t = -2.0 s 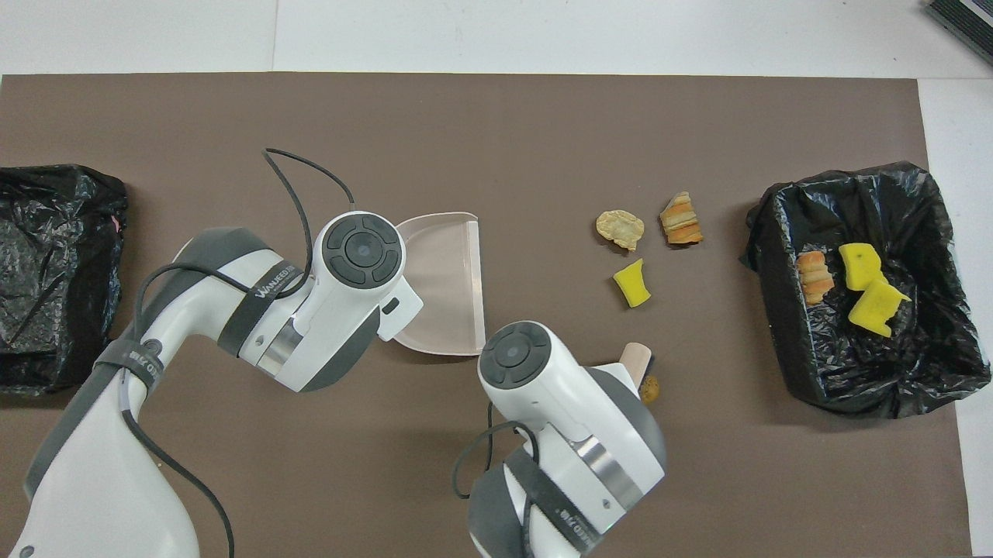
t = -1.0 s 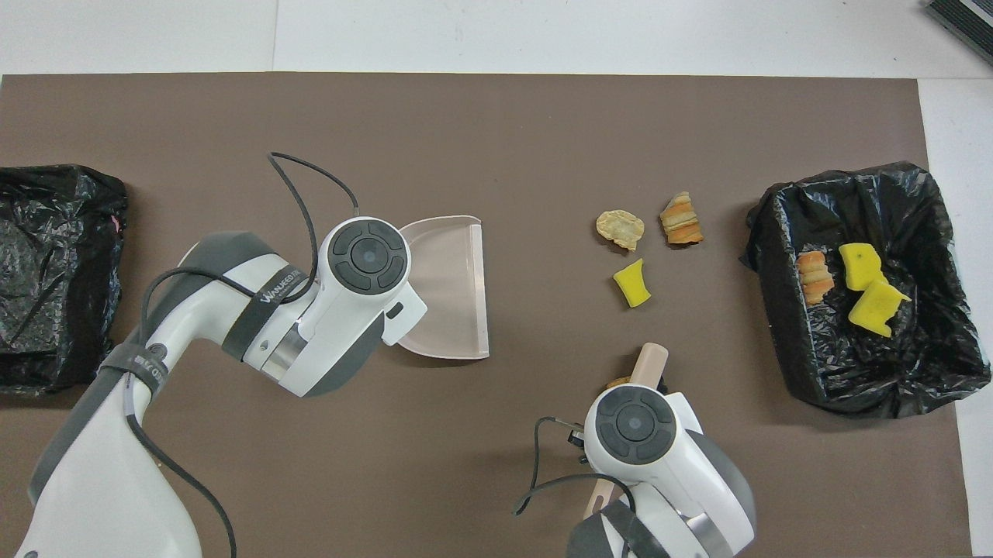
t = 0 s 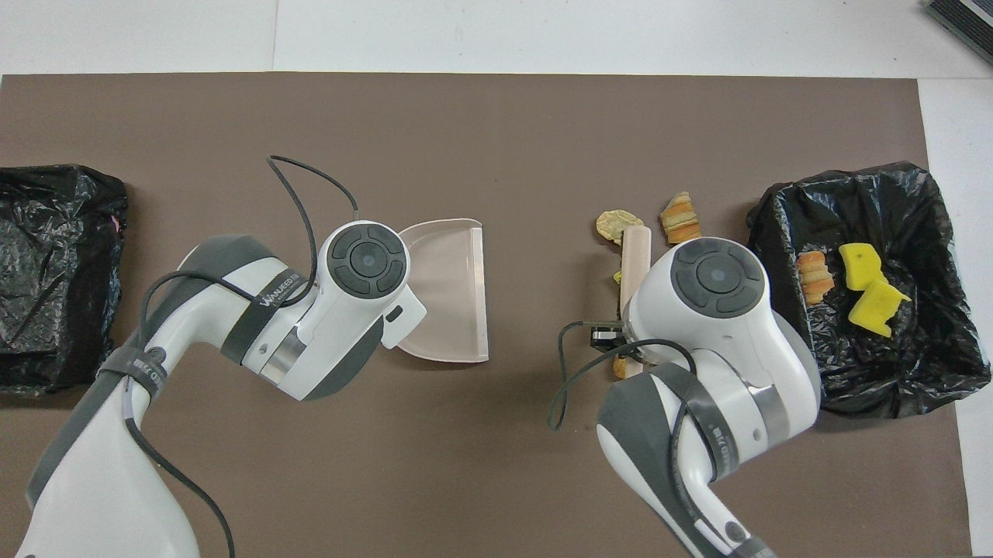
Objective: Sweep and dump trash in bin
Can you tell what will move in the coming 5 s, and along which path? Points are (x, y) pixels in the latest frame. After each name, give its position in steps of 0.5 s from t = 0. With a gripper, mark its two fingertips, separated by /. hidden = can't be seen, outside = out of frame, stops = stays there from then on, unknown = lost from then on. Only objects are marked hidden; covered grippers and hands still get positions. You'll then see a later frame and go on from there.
beige dustpan: (419, 293) (419, 293) (419, 293) (419, 292) (417, 290) (415, 290) (414, 290) (415, 296) (416, 311) (416, 321) (416, 321)
beige hand brush: (633, 318) (722, 273) (705, 274) (627, 292) (549, 314) (512, 325) (572, 318) (637, 342) (667, 382) (611, 382) (529, 362)
pale round pastry: (621, 229) (621, 229) (610, 233) (561, 250) (489, 274) (450, 284) (411, 290) (412, 296) (414, 305) hidden hidden
striped croissant piece: (681, 220) (681, 220) (663, 224) (595, 240) (522, 260) (487, 268) (447, 277) (448, 283) (450, 299) (449, 308) (447, 308)
yellow sponge piece: (631, 284) (631, 284) (631, 284) (604, 290) (527, 311) (485, 326) (476, 321) (475, 327) (475, 344) (471, 357) (466, 359)
brown oval nugget: (630, 353) (630, 353) (630, 353) (630, 353) hidden hidden hidden hidden (625, 352) (584, 339) (497, 309)
robot's left gripper: (347, 298)/(347, 279) (347, 298)/(347, 279) (347, 298)/(347, 279) (347, 300)/(347, 281) (346, 309)/(342, 290) (344, 312)/(341, 293) (344, 312)/(341, 293) (346, 322)/(343, 303) (346, 331)/(344, 311) stops
robot's right gripper: (640, 351)/(623, 349) (754, 291)/(737, 295) (733, 291)/(718, 296) (653, 312)/(639, 316) (543, 349)/(528, 352) (500, 358)/(485, 359) (619, 352)/(603, 351) (684, 403)/(668, 400) (672, 429)/(657, 426) (595, 400)/(580, 398) (503, 393)/(488, 391)

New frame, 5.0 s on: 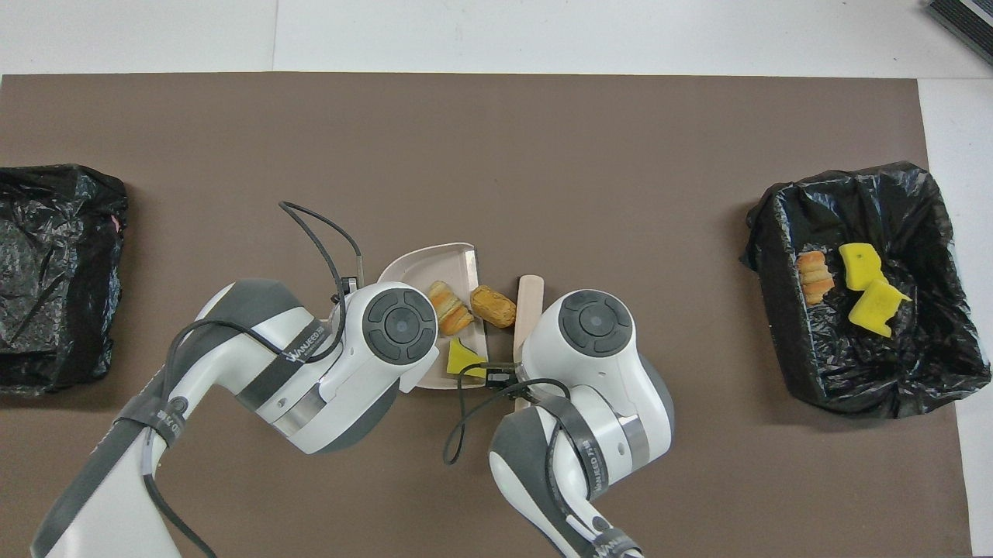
beige dustpan: (416, 321) (416, 321) (404, 312) (389, 298) (342, 282) (192, 270) (73, 254) (0, 246) (0, 248) hidden hidden
beige hand brush: (524, 361) (481, 356) (508, 376) (514, 404) (493, 427) (458, 456) (460, 462) stops
pale round pastry: hidden hidden (393, 324) (378, 315) (329, 304) (184, 301) (98, 290) hidden hidden hidden hidden
striped croissant piece: (447, 308) (435, 312) (416, 303) (397, 290) (351, 274) (203, 265) (112, 251) hidden hidden hidden hidden
yellow sponge piece: (466, 360) (447, 362) (429, 354) (412, 344) (367, 331) (227, 325) (109, 307) (3, 301) hidden hidden hidden
brown oval nugget: (492, 307) (455, 295) (447, 286) (435, 276) (393, 260) (244, 241) (112, 219) (5, 217) (1, 227) (15, 231) (44, 221)
robot's left gripper: (344, 334)/(342, 314) (343, 333)/(341, 313) (331, 324)/(328, 305) (314, 313)/(312, 293) (226, 294)/(224, 272) (95, 299)/(91, 275) outside outside outside outside outside
robot's right gripper: (498, 393)/(483, 391) (482, 398)/(467, 397) (523, 412)/(507, 412) (539, 449)/(522, 449) (494, 479)/(477, 480) (469, 498)/(453, 499) (487, 487)/(447, 492) (520, 446)/(454, 455) (622, 373)/(551, 392) (753, 300)/(681, 328) (882, 266)/(804, 279)

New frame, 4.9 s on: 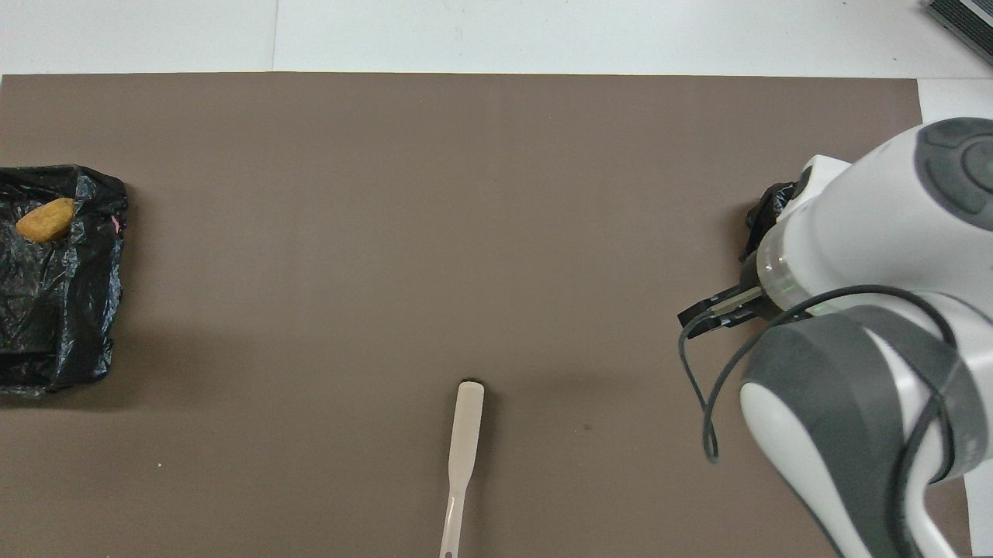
beige dustpan: hidden hidden (47, 231) (144, 222) (270, 221) (379, 233) (436, 239) (464, 245) stops
pale round pastry: hidden (0, 284) hidden hidden hidden (0, 239) (0, 239) (0, 239) hidden hidden (0, 239)
robot's left gripper: outside outside outside (116, 267)/(101, 249) (292, 289)/(273, 280) (403, 300)/(382, 297) (462, 294)/(442, 293) (484, 295)/(438, 291) (389, 270)/(322, 272) (213, 299)/(133, 294) (63, 314)/outside
robot's right gripper: (854, 274)/(778, 290) (937, 261)/(858, 264) (957, 259)/(878, 258) (949, 260)/(868, 260) (940, 259)/(860, 260) stops

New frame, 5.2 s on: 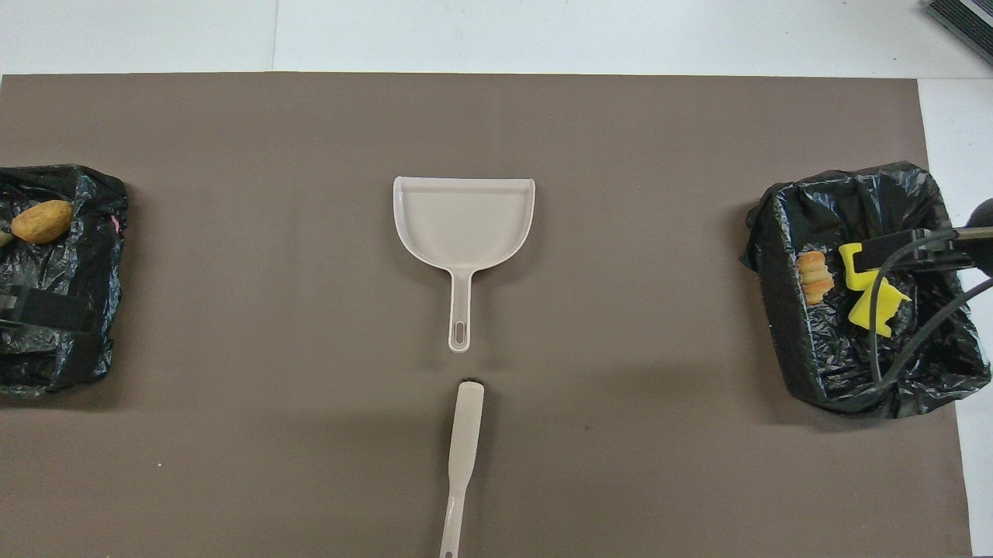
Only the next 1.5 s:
robot's left gripper: (58, 301)/outside (52, 292)/outside (53, 276)/outside (53, 269)/outside

